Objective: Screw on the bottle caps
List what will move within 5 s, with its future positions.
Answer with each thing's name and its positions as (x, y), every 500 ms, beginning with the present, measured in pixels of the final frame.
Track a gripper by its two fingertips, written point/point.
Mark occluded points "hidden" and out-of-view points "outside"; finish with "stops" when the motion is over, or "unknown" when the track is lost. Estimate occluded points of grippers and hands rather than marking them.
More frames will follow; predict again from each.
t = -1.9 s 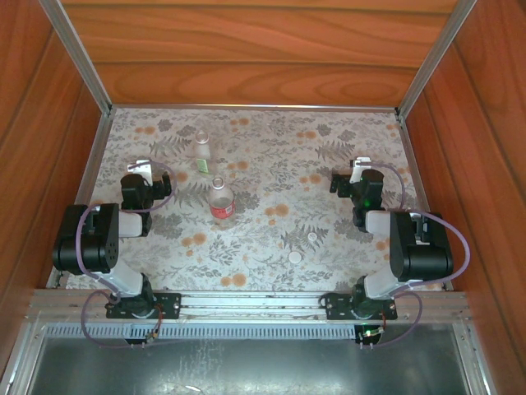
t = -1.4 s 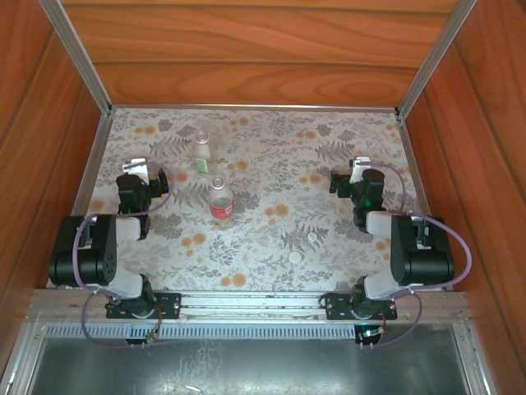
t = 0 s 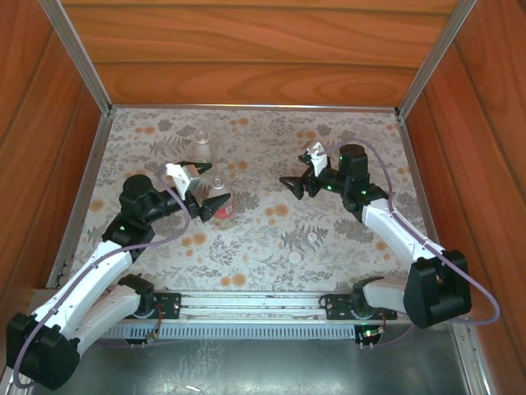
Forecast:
clear bottle with red label: (222, 204) (222, 204) (228, 196) (237, 185) (244, 178) (249, 175) (252, 173) stops
robot's left gripper: (212, 165)/(229, 194) (217, 182)/(232, 208) (220, 192)/(231, 210) (227, 188)/(236, 204) (247, 166)/(253, 182) (251, 166)/(256, 182) (253, 164)/(258, 180) (253, 163)/(259, 179) (253, 163)/(259, 179) (253, 163)/(259, 180) (251, 162)/(260, 184)
robot's right gripper: (280, 179)/(298, 160) (278, 180)/(295, 160) (277, 178)/(294, 159) (280, 173)/(300, 159) (291, 185)/(313, 181) (293, 199)/(319, 195) (302, 219)/(319, 219) (306, 234)/(316, 234) stops

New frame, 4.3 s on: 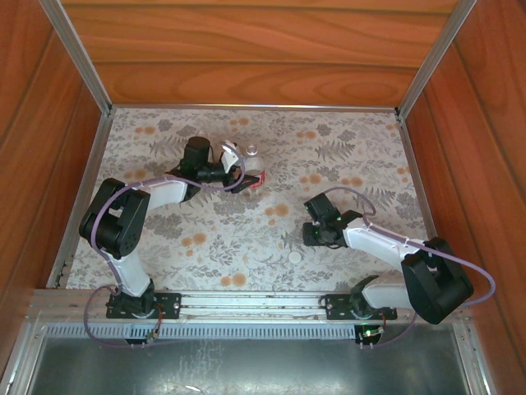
small white bottle cap: hidden hidden hidden hidden hidden hidden hidden hidden hidden (257, 215) (228, 198)
robot's right gripper: (307, 236)/(316, 236) (307, 236)/(315, 236) (306, 234)/(313, 234) (304, 231)/(311, 231) (305, 231)/(312, 231) (301, 228)/(313, 228) (300, 232)/(310, 231) (302, 232)/(311, 231) (298, 216)/(306, 215) (291, 194)/(299, 192) (282, 193)/(294, 189)

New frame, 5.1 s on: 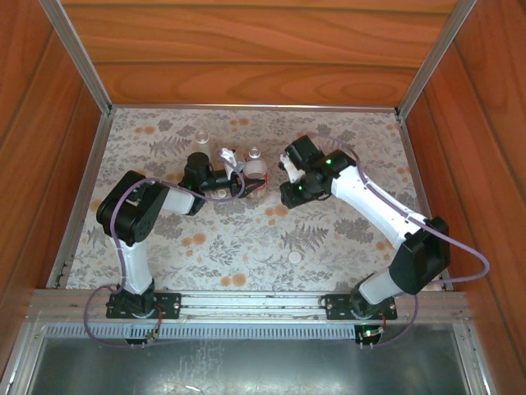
clear bottle with red label: (256, 174) (241, 177) (216, 178) (194, 181) (187, 184) (193, 185) (216, 183) (246, 180) (252, 184) (252, 188) (252, 191)
robot's left gripper: (259, 166)/(264, 182) (251, 167)/(257, 182) (213, 165)/(226, 180) (178, 169)/(198, 179) (179, 173)/(198, 182) (185, 176)/(203, 186) (211, 174)/(226, 188) (252, 170)/(261, 186) (255, 177)/(263, 193) (255, 180)/(263, 196) (256, 182)/(262, 198)
robot's right gripper: (282, 202)/(295, 197) (275, 197)/(292, 192) (254, 183)/(271, 176) (219, 195)/(233, 185) (210, 199)/(219, 191) (216, 200)/(222, 194) (251, 202)/(257, 198) (285, 201)/(293, 200) (283, 199)/(300, 196) (283, 201)/(297, 199) (286, 204)/(299, 203)

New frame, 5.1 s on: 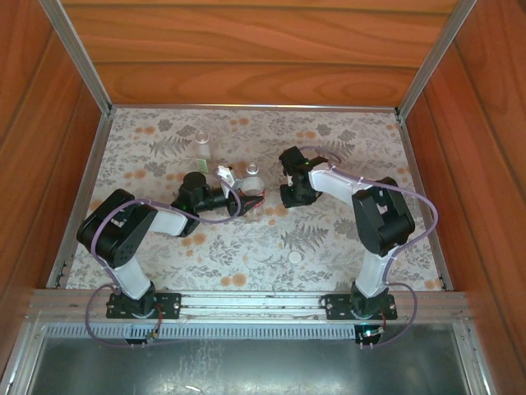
small white bottle cap: hidden hidden hidden hidden hidden hidden (282, 175) (268, 162) (258, 166) stops
robot's right gripper: (286, 204)/(297, 203) (286, 206)/(296, 205) (285, 203)/(295, 202) (285, 204)/(295, 203) (286, 204)/(295, 203) (288, 196)/(296, 195) (280, 173)/(288, 172) (265, 161)/(273, 159) (255, 165)/(263, 162) (257, 170)/(265, 166) (255, 170)/(262, 166)

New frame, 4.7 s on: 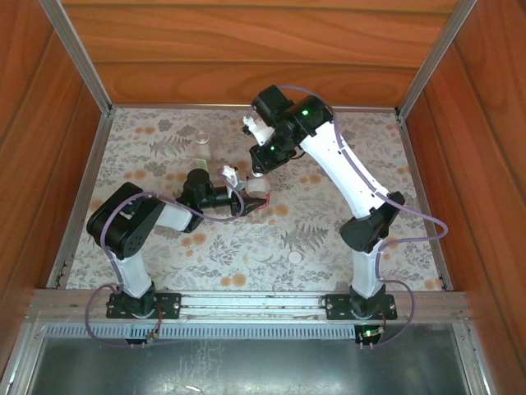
robot's left gripper: (262, 184)/(266, 202) (262, 185)/(266, 202) (262, 184)/(266, 201) (264, 185)/(267, 203) (263, 184)/(267, 202) (261, 179)/(268, 196) (260, 174)/(275, 186) (259, 174)/(274, 185) (260, 174)/(275, 186) (261, 175)/(276, 187) (267, 183)/(275, 198)
robot's right gripper: (255, 170)/(263, 166) (255, 171)/(262, 167) (253, 169)/(260, 164) (256, 173)/(264, 169) (253, 171)/(261, 167) (253, 166)/(262, 163) (256, 161)/(266, 160) (256, 161)/(266, 160) (255, 165)/(269, 163) (249, 167)/(277, 161) (267, 180)/(288, 164)

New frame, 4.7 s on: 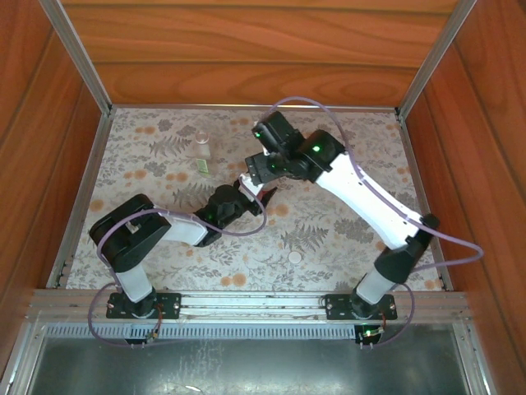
clear bottle with red label: (260, 188) (261, 194) (262, 201) (263, 205) (263, 206) (263, 206) (264, 205) (263, 194) (262, 184) (261, 179) (261, 189)
small white bottle cap: hidden hidden hidden (263, 177) (264, 178) (264, 179) (265, 176) hidden hidden hidden (265, 162)
robot's left gripper: (262, 175)/(276, 188) (268, 189)/(273, 206) (269, 196)/(270, 213) (269, 197)/(270, 214) (269, 197)/(270, 214) (269, 197)/(270, 214) (271, 197)/(272, 212) (268, 183)/(274, 197) (263, 168)/(275, 180) (263, 167)/(275, 178) (263, 176)/(270, 191)
robot's right gripper: (252, 169)/(280, 159) (275, 185)/(290, 167) (265, 183)/(273, 168) (261, 178)/(267, 166) (261, 180)/(265, 172) (262, 180)/(265, 174) (263, 178)/(267, 171) (263, 167)/(269, 163) (262, 155)/(271, 153) (261, 156)/(287, 153) (273, 169)/(291, 157)

